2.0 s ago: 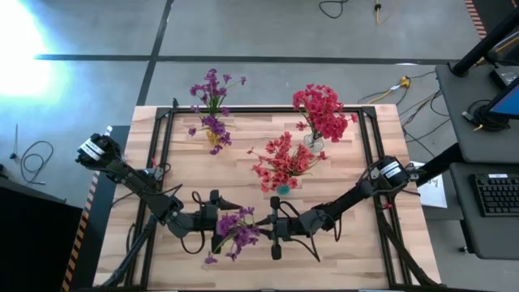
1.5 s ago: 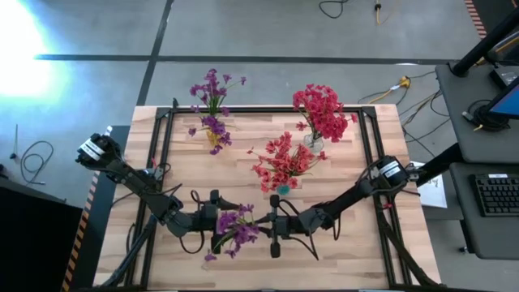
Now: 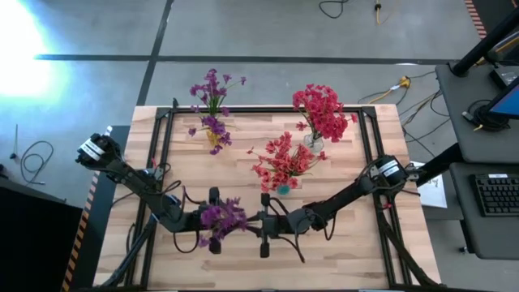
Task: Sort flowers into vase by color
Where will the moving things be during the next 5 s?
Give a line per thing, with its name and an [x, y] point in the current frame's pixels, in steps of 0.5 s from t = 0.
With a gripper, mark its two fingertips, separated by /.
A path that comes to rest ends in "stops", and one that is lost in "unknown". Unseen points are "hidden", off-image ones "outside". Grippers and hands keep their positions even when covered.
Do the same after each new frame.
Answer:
purple flower bunch: [226, 220] [225, 213] [225, 213] [214, 200] [203, 187] [188, 159] [174, 142] [161, 127] [153, 122] [158, 126] [160, 125]
robot's left gripper: [244, 210]/[245, 223] [245, 216]/[245, 216] [245, 216]/[245, 216] [235, 210]/[235, 211] [221, 195]/[221, 195] [207, 165]/[207, 165] [187, 135]/[187, 135] [178, 128]/[178, 128] [168, 120]/[168, 120] [177, 126]/[177, 126] [178, 123]/[178, 123]
robot's right gripper: [237, 225]/[237, 224] [236, 226]/[238, 216] [238, 230]/[240, 215] [243, 236]/[245, 215] [247, 240]/[248, 219] [251, 239]/[253, 219] [258, 235]/[259, 215] [261, 239]/[262, 219] [264, 237]/[265, 217] [271, 238]/[271, 218] [271, 238]/[271, 218]

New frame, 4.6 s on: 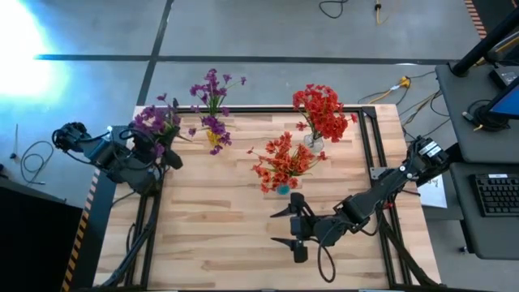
purple flower bunch: [160, 127] [160, 125] [161, 122] [148, 105] [167, 92] [178, 96] [186, 101] [192, 103] [196, 104] [200, 105] [204, 105]
robot's left gripper: [178, 127]/[178, 127] [177, 123]/[177, 123] [176, 120]/[176, 120] [166, 106]/[166, 106] [185, 93]/[185, 93] [194, 99]/[194, 99] [199, 106]/[199, 106] [201, 109]/[201, 109] [205, 110]/[205, 110] [207, 113]/[207, 113] [210, 115]/[210, 115]

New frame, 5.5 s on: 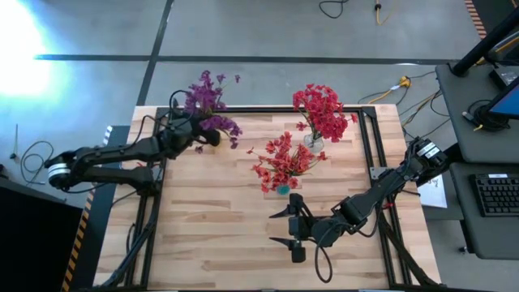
purple flower bunch: [204, 106] [202, 109] [199, 111] [200, 112] [203, 113] [203, 113] [201, 114] [207, 129] [209, 145] [205, 155] [201, 165]
tall purple flower bunch: [212, 101] [212, 101] [212, 101] [214, 102] [215, 102] [217, 101] [217, 101] [219, 106] [221, 108] stops
small purple flower bunch: [221, 130] [219, 131] [216, 133] [214, 134] [215, 134] [220, 132] [218, 133] [209, 128] [203, 123] stops
robot's left gripper: [211, 115]/[212, 116] [207, 114]/[213, 118] [202, 118]/[211, 124] [202, 117]/[208, 121] [207, 121]/[208, 121] [208, 122]/[209, 123] [204, 121]/[210, 124] [195, 120]/[205, 127] [195, 115]/[208, 124] [192, 118]/[205, 128] [189, 117]/[202, 126]

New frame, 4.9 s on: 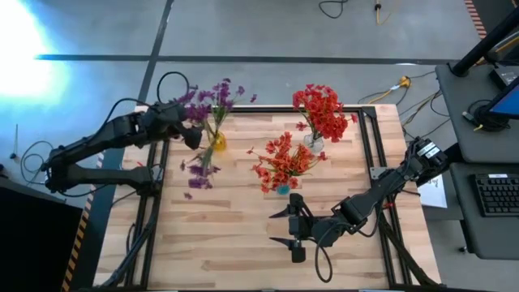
purple flower bunch: [203, 162] [196, 177] [194, 182] [195, 181] [195, 181] [195, 181] [195, 181] [195, 182] [193, 184] [182, 183] [175, 185]
small purple flower bunch: [203, 121] [202, 120] [201, 123] [200, 128] [200, 129] [200, 129] [200, 129] [201, 130] [202, 130] [205, 131] [206, 131]
robot's left gripper: [190, 117]/[203, 127] [184, 112]/[197, 122] [185, 114]/[197, 125] [179, 135]/[190, 146] [166, 162]/[179, 171] [188, 180]/[201, 188] [191, 177]/[204, 184] [194, 183]/[203, 188] [198, 189]/[199, 190] [188, 186]/[188, 186] [181, 191]/[181, 191]

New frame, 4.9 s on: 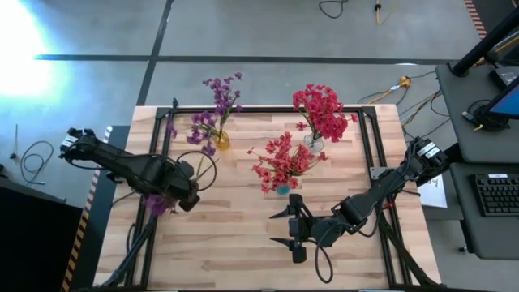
robot's left gripper: [183, 191]/[183, 191] [176, 185]/[176, 185] [176, 185]/[176, 185] [177, 188]/[180, 192] [180, 184]/[188, 193] [178, 193]/[184, 203] [175, 195]/[180, 204] [181, 182]/[187, 192] [188, 189]/[193, 196] [188, 189]/[192, 194] [191, 190]/[192, 190]

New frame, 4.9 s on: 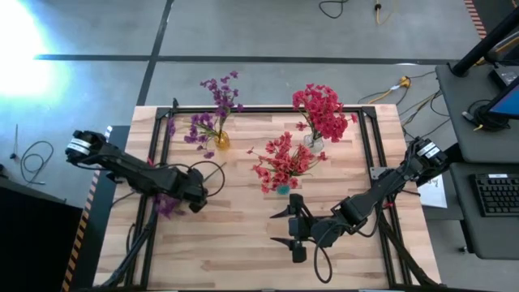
purple flower bunch: [182, 191] [175, 198] [181, 223] [199, 238] [215, 249] [219, 244] [223, 243] [237, 242] [255, 234] [266, 228] [267, 215]
robot's left gripper: [192, 190]/[192, 191] [188, 193]/[188, 193] [194, 220]/[194, 220] [209, 245]/[209, 245] [230, 249]/[230, 249] [234, 244]/[234, 244] [235, 242]/[234, 245] [234, 226]/[232, 239] [233, 223]/[232, 236] [236, 231]/[235, 240] [222, 231]/[221, 239]
robot's right gripper: [270, 237]/[270, 218] [270, 238]/[270, 219] [264, 241]/[262, 222] [256, 249]/[254, 231] [253, 263]/[250, 245] [255, 256]/[253, 244] [255, 249]/[255, 248] [271, 242]/[271, 242] [293, 239]/[293, 239] [304, 235]/[304, 235] [303, 233]/[303, 233]

